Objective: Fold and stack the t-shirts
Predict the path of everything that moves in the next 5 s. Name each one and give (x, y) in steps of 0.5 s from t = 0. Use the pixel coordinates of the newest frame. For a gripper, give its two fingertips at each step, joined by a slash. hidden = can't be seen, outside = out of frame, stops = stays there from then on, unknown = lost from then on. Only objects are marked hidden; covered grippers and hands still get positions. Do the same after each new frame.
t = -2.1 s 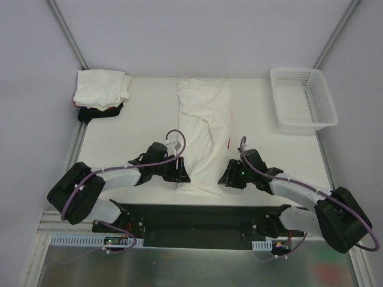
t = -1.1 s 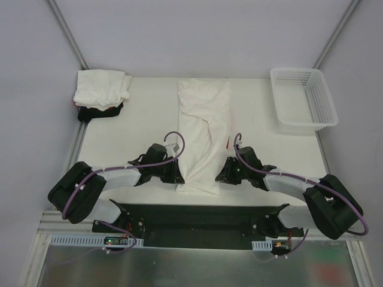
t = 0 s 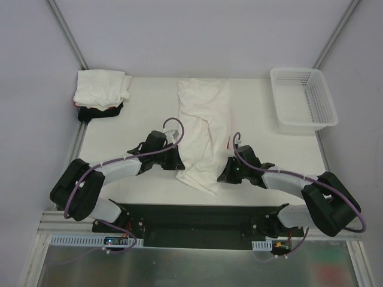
white t-shirt with red Coca-Cola print: (203, 132) (203, 130) (204, 128) (204, 126) (204, 120) (205, 117) (205, 116) (205, 114) (205, 112) stops
robot's left gripper: (184, 167)/(185, 167) (183, 166)/(184, 166) (186, 161)/(187, 161) (186, 159)/(186, 159) (187, 142)/(188, 142) (188, 139)/(189, 139) (188, 131)/(189, 131) (188, 128)/(188, 128) (185, 116)/(186, 116) (182, 116)/(183, 116) (182, 118)/(183, 118)
robot's right gripper: (218, 180)/(218, 180) (222, 173)/(222, 173) (221, 169)/(221, 169) (223, 163)/(223, 163) (221, 150)/(221, 150) (226, 136)/(226, 136) (224, 133)/(224, 133) (224, 128)/(224, 128) (225, 120)/(225, 120) (225, 117)/(225, 117) (227, 116)/(231, 118)

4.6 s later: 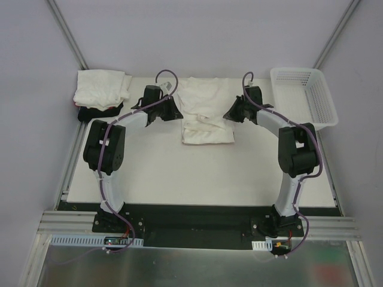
robot's left gripper: (182, 116)/(183, 116) (182, 119)/(182, 119) (179, 118)/(180, 118) (187, 126)/(188, 127) (188, 129)/(189, 129) stops
robot's right gripper: (225, 117)/(225, 117) (228, 115)/(232, 118) (238, 116)/(242, 119) (222, 125)/(226, 128) (219, 128)/(225, 131) (221, 129)/(227, 132) (223, 132)/(227, 134) (225, 130)/(225, 130) (224, 118)/(224, 118) (227, 114)/(227, 114) (232, 112)/(233, 112)

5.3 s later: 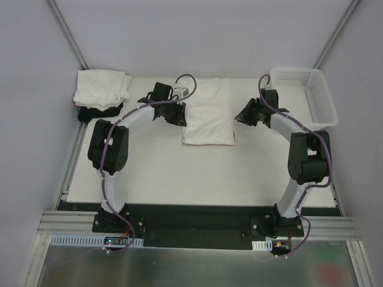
robot's left gripper: (185, 124)/(187, 125) (181, 138)/(186, 139) (178, 136)/(183, 136) (161, 120)/(167, 122) (155, 98)/(166, 100) (174, 130)/(187, 133) (172, 127)/(185, 132) (176, 129)/(182, 131) (176, 138)/(181, 137) (178, 138)/(185, 137) (179, 138)/(186, 136)
robot's right gripper: (236, 118)/(238, 120) (238, 133)/(243, 135) (248, 135)/(253, 137) (268, 120)/(274, 120) (273, 102)/(288, 105) (259, 132)/(275, 133) (250, 135)/(266, 135) (235, 129)/(250, 132) (229, 135)/(241, 137) (224, 134)/(236, 139) (219, 135)/(230, 140)

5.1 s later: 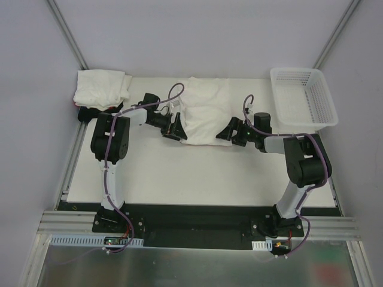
white t-shirt with red Coca-Cola print: (205, 112) (205, 112) (204, 112) (204, 112) (204, 109) (203, 107) (203, 112) (202, 116) (200, 112) (199, 105) (199, 103)
robot's left gripper: (181, 138)/(188, 137) (184, 139)/(189, 138) (185, 140)/(187, 139) (185, 140)/(186, 139) (185, 127)/(186, 127) (185, 119)/(185, 119) (181, 117)/(181, 117) (184, 111)/(184, 111) (178, 97)/(178, 97) (176, 89)/(176, 89) (171, 94)/(179, 87)
robot's right gripper: (217, 136)/(227, 140) (218, 137)/(225, 140) (222, 139)/(223, 140) (223, 140)/(223, 140) (223, 132)/(223, 132) (224, 119)/(224, 119) (227, 121)/(227, 121) (222, 113)/(222, 113) (221, 96)/(221, 96) (219, 85)/(219, 85) (221, 88)/(224, 91)

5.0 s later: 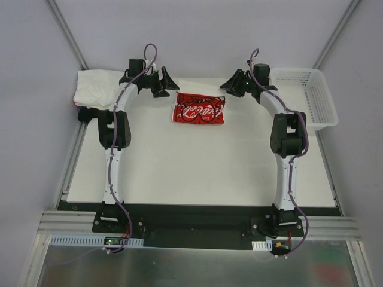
robot's left gripper: (171, 94)/(179, 87) (166, 90)/(175, 84) (164, 86)/(174, 81) (168, 97)/(177, 92) (181, 98)/(189, 94) (192, 99)/(199, 97) (194, 104)/(201, 102) (195, 105)/(202, 103) (196, 110)/(203, 108) (192, 108)/(199, 105) (191, 107)/(198, 105)
robot's right gripper: (221, 88)/(225, 91) (227, 91)/(235, 97) (226, 86)/(234, 92) (220, 95)/(224, 97) (210, 97)/(210, 97) (203, 99)/(203, 99) (218, 90)/(218, 90) (215, 99)/(215, 99) (209, 114)/(209, 114) (218, 104)/(218, 104) (207, 79)/(207, 79)

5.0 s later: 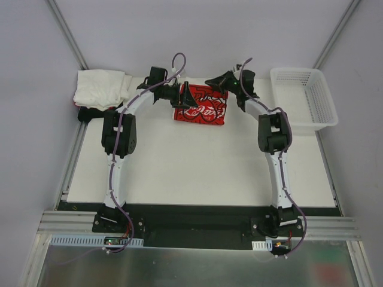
robot's left gripper: (191, 107)/(198, 105) (188, 110)/(196, 108) (188, 110)/(196, 107) (184, 115)/(193, 114) (181, 120)/(191, 119) (173, 105)/(184, 106) (152, 100)/(169, 104) (157, 101)/(174, 109) (143, 97)/(164, 105) (151, 100)/(171, 107) (148, 99)/(168, 106)
robot's right gripper: (206, 82)/(206, 82) (205, 104)/(205, 104) (204, 95)/(206, 104) (208, 98)/(218, 100) (215, 116)/(227, 118) (223, 111)/(236, 114) (234, 111)/(248, 113) (231, 110)/(247, 109) (249, 98)/(269, 99) (242, 107)/(263, 106) (239, 100)/(258, 99)

